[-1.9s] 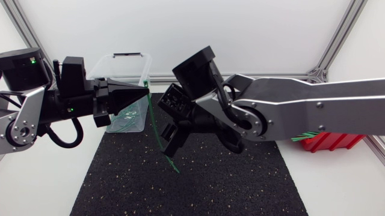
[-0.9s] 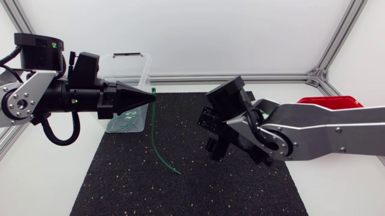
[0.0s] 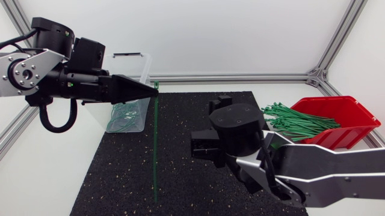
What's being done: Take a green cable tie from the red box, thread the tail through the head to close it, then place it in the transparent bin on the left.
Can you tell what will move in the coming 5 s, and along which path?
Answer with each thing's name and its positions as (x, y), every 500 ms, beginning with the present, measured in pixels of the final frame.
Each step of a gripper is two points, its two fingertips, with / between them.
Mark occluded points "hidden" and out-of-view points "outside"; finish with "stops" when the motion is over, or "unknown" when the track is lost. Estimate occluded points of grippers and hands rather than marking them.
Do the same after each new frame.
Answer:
green cable tie: (155, 142) (161, 145) stops
robot's left gripper: (159, 96)/(159, 96) (170, 102)/(170, 102) (170, 107)/(170, 107) (170, 101)/(170, 101) stops
robot's right gripper: (206, 132)/(207, 105) (202, 139)/(199, 113) (185, 159)/(174, 137) (168, 179)/(153, 160) (160, 180)/(148, 168) (159, 181)/(150, 173) (161, 180)/(155, 175) (160, 182)/(153, 178) (162, 182)/(154, 181) (160, 181)/(153, 181) (156, 178)/(152, 178)

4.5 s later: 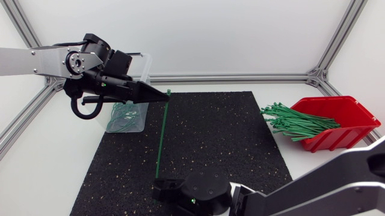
green cable tie: (161, 147) (162, 148) (163, 148) (164, 148) (165, 147) (166, 146) (167, 144) (167, 141) (177, 135) (181, 128) (181, 123)
robot's left gripper: (169, 101)/(169, 101) (170, 101)/(170, 101) (170, 101)/(170, 101) (169, 107)/(169, 107) (167, 111)/(167, 111) (164, 112)/(164, 112) (166, 114)/(166, 114) (170, 114)/(170, 114) (172, 113)/(172, 113) (173, 112)/(173, 112) (173, 108)/(173, 108)
robot's right gripper: (160, 181)/(153, 181) (156, 178)/(152, 178) (155, 177)/(154, 177) (153, 164)/(153, 164) (152, 161)/(152, 161) (157, 169)/(157, 169) (161, 175)/(161, 175) (164, 159)/(164, 159) (175, 144)/(175, 144) (178, 133)/(178, 133) (177, 126)/(177, 126)

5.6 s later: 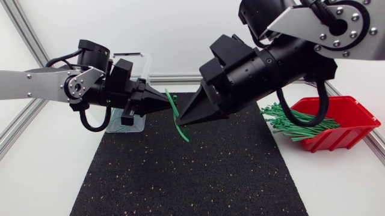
robot's left gripper: (177, 106)/(177, 106) (175, 98)/(175, 98) (181, 104)/(181, 104) (179, 104)/(179, 104) (179, 104)/(179, 104) (181, 105)/(181, 105) (183, 108)/(183, 108) (183, 103)/(183, 103) stops
robot's right gripper: (173, 125)/(173, 125) (177, 122)/(177, 122) (173, 130)/(173, 130) (167, 127)/(167, 127) (172, 124)/(172, 124) (171, 119)/(171, 119) (172, 117)/(172, 117) stops

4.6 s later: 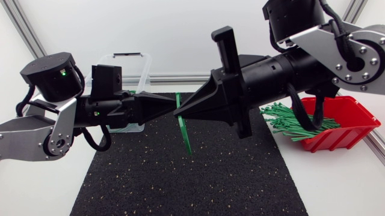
green cable tie: (184, 124) (185, 123) (186, 123) (187, 123) (188, 122) (188, 123) (192, 127) (194, 126) (192, 126) stops
robot's right gripper: (171, 115)/(171, 115) (171, 115)/(171, 115) (171, 115)/(171, 115) (176, 110)/(176, 110) (175, 114)/(175, 114) (176, 111)/(176, 111) (174, 109)/(175, 111) (182, 92)/(186, 103) (181, 92)/(185, 101) (173, 93)/(177, 103) (174, 96)/(176, 99)

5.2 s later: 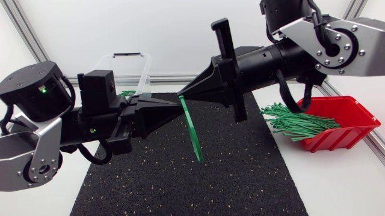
green cable tie: (191, 127) (190, 124) (189, 125) (182, 111) (166, 91) (128, 65) (114, 78) (118, 103) (122, 114) stops
robot's left gripper: (187, 109)/(187, 109) (186, 111)/(186, 111) (187, 112)/(187, 112) (188, 111)/(188, 111) (160, 80)/(160, 80) (118, 55)/(118, 55) (104, 56)/(105, 56) (85, 49)/(110, 60) (56, 41)/(92, 54) (41, 65)/(79, 75) (29, 81)/(69, 87)
robot's right gripper: (174, 95)/(175, 97) (172, 100)/(172, 100) (170, 93)/(172, 97) (192, 78)/(196, 88) (215, 82)/(218, 86) (243, 79)/(247, 81) (261, 76)/(267, 76) (261, 83)/(283, 83) (277, 78)/(309, 78) (296, 78)/(331, 80) (309, 85)/(348, 86)

